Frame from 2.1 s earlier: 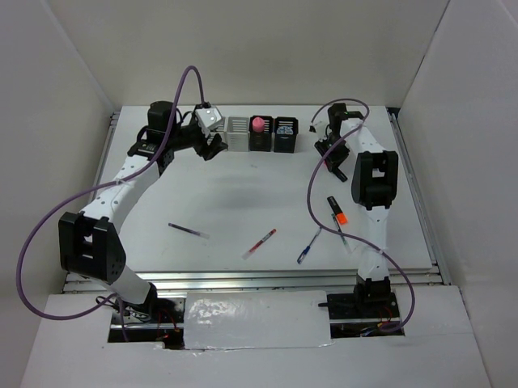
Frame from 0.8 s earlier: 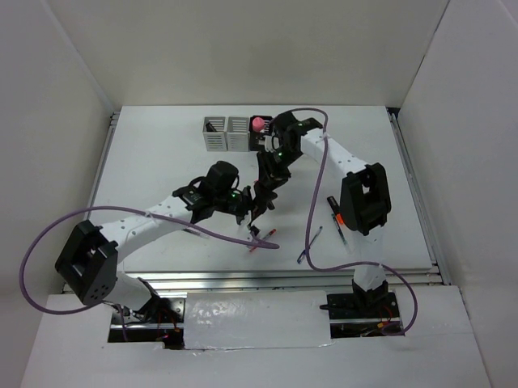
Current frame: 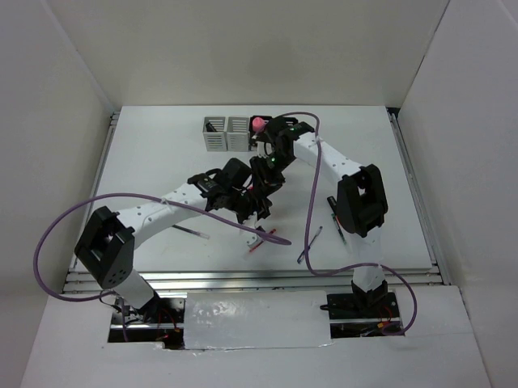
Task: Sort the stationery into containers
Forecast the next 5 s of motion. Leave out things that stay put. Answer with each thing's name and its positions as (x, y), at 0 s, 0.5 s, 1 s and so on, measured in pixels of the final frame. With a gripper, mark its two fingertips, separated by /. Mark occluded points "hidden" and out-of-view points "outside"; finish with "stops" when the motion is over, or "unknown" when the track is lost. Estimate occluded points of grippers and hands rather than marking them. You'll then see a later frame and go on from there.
pink highlighter: (257, 199) (260, 203) (242, 162) (221, 114) (214, 102) (211, 106) (212, 120) (213, 127) stops
robot's left gripper: (271, 205)/(262, 213) (269, 210)/(265, 213) (269, 192)/(267, 196) (217, 92)/(220, 94) (217, 93)/(219, 94) (213, 95)/(215, 96) (207, 99)/(220, 103) (210, 101)/(224, 106) (203, 96)/(218, 103) (202, 97)/(217, 103) (199, 93)/(214, 100)
robot's right gripper: (253, 200)/(259, 200) (251, 200)/(262, 200) (302, 188)/(316, 187) (330, 207)/(342, 205) (335, 207)/(344, 206) (335, 210)/(347, 208) (334, 215)/(347, 212) (335, 215)/(346, 213) (336, 210)/(346, 208) (336, 211)/(345, 209) (340, 213)/(347, 211)

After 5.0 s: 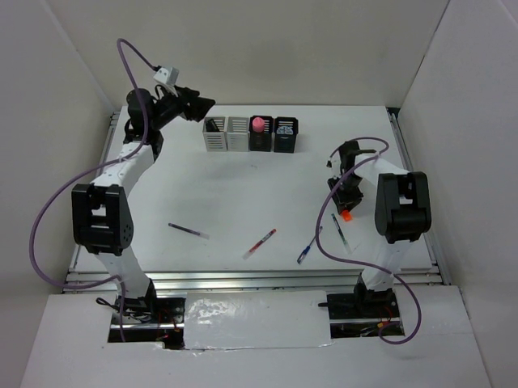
orange highlighter: (342, 208) (333, 206) (281, 168) (267, 168) (267, 164) (247, 145) (209, 109) (209, 114) (212, 127) stops
robot's left gripper: (199, 92)/(214, 100) (205, 113)/(219, 119) (245, 137)/(256, 139) (257, 149)/(267, 149) (261, 152)/(266, 152) (237, 128)/(239, 127) (207, 103)/(210, 104) (208, 104)/(212, 105) (203, 108)/(219, 111) (193, 146)/(198, 156) (184, 211)/(184, 223)
robot's right gripper: (340, 213)/(347, 211) (330, 210)/(337, 208) (277, 174)/(283, 171) (265, 173)/(272, 168) (266, 170)/(273, 166) (268, 167)/(287, 158) (300, 170)/(320, 166) (311, 173)/(330, 171) (317, 185)/(334, 182) (318, 189)/(335, 186) (313, 194)/(329, 189)

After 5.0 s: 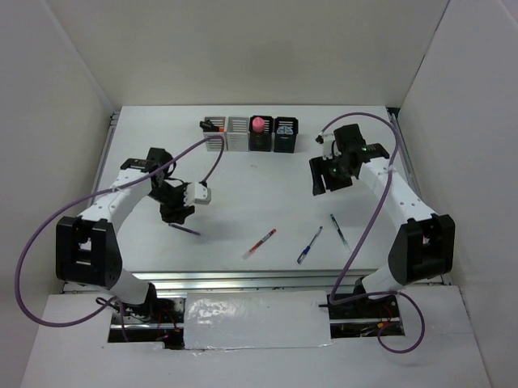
dark purple pen: (189, 231) (189, 231) (189, 231) (192, 227) (213, 191) (231, 112) (234, 106) (239, 130) hidden hidden hidden
green pen: (341, 233) (341, 233) (341, 233) (341, 233) (341, 233) (341, 233) (341, 233) (341, 233) (341, 233) (341, 233) (329, 212)
robot's left gripper: (184, 211)/(184, 223) (202, 217)/(198, 229) (203, 223)/(199, 235) (202, 228)/(201, 235) (231, 182)/(231, 185) (235, 96)/(237, 98) (232, 90)/(235, 92) (227, 102)/(237, 108) (202, 113)/(214, 126) (200, 146)/(211, 160) (218, 151)/(225, 171)
robot's right gripper: (314, 194)/(330, 189) (312, 194)/(328, 190) (317, 193)/(333, 189) (318, 192)/(334, 189) (319, 193)/(334, 190) (322, 194)/(337, 192) (324, 196)/(339, 194) (325, 200)/(340, 197) (335, 225)/(347, 221) (335, 234)/(343, 231) (336, 227)/(336, 227)

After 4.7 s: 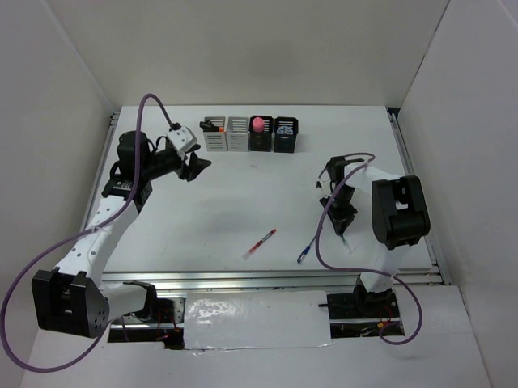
green pen: (341, 233) (323, 203) (295, 195) (283, 204) (278, 209) hidden (229, 90) (233, 97) (235, 101) hidden hidden
robot's left gripper: (201, 146)/(212, 161) (241, 163)/(241, 184) (281, 213)/(270, 225) (292, 226)/(281, 231) (284, 236)/(282, 237) (275, 124)/(276, 127) (236, 75)/(238, 76) (237, 79)/(239, 79) (237, 89)/(244, 91) (229, 88)/(247, 94) (204, 94)/(220, 114)
robot's right gripper: (337, 233)/(341, 232) (323, 205)/(323, 205) (293, 200)/(293, 200) (282, 207)/(282, 207) (278, 201)/(287, 203) (324, 177)/(335, 178) (328, 184)/(339, 186) (328, 186)/(339, 187) (328, 187)/(338, 189) (324, 201)/(334, 198) (313, 228)/(313, 218)

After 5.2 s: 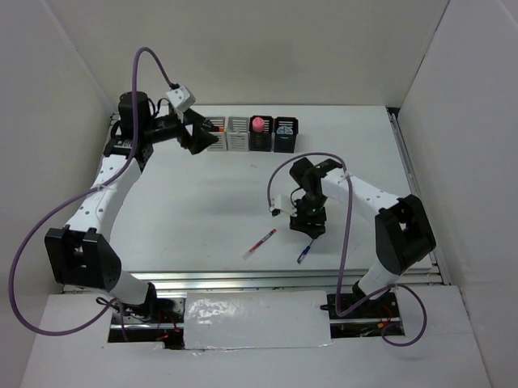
blue pen: (309, 245) (309, 245) (303, 238) (300, 209) (287, 185) (271, 166) (265, 156) (258, 146) (229, 104) (231, 106) (237, 126)
robot's left gripper: (205, 119)/(218, 137) (203, 128)/(215, 147) (203, 126)/(215, 144) (204, 128)/(217, 144) (234, 139)/(242, 152) (251, 146)/(256, 155) (263, 148)/(266, 154) (260, 138)/(261, 139) (228, 93)/(231, 94) (230, 94)/(233, 95) (225, 109)/(242, 117)
robot's right gripper: (314, 238)/(313, 225) (316, 242)/(312, 227) (314, 237)/(313, 232) (314, 227)/(314, 225) (281, 188)/(281, 186) (273, 179)/(274, 177) (270, 179)/(270, 178) (269, 183)/(279, 170) (291, 177)/(304, 168) (295, 180)/(307, 170) (275, 206)/(283, 192)

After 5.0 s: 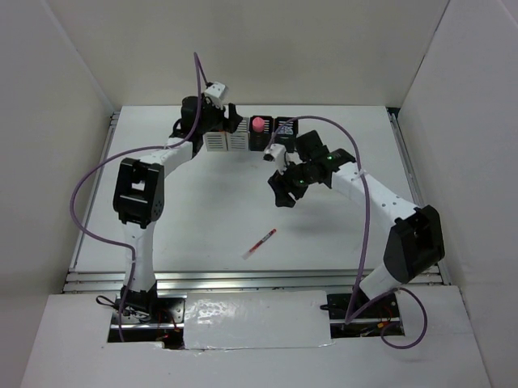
red pen: (260, 243) (260, 243) (260, 243) (258, 239) (255, 194) (249, 176) (245, 174) (241, 146) (232, 117) (226, 106) (231, 108)
robot's left gripper: (225, 109)/(242, 117) (202, 87)/(221, 99) (195, 125)/(211, 136) (191, 125)/(207, 135) (181, 138)/(194, 141) (216, 151)/(226, 157) (231, 154)/(239, 156) (239, 143)/(239, 143) (220, 83)/(222, 84) (225, 93)/(227, 93) (231, 98)/(234, 99)
robot's right gripper: (277, 204)/(285, 191) (268, 237)/(268, 225) (268, 239)/(265, 228) (270, 235)/(270, 234) (267, 201)/(267, 201) (254, 188)/(254, 188) (251, 187)/(251, 187) (250, 188)/(256, 180) (289, 171)/(298, 167) (298, 170)/(308, 167) (300, 170)/(311, 167)

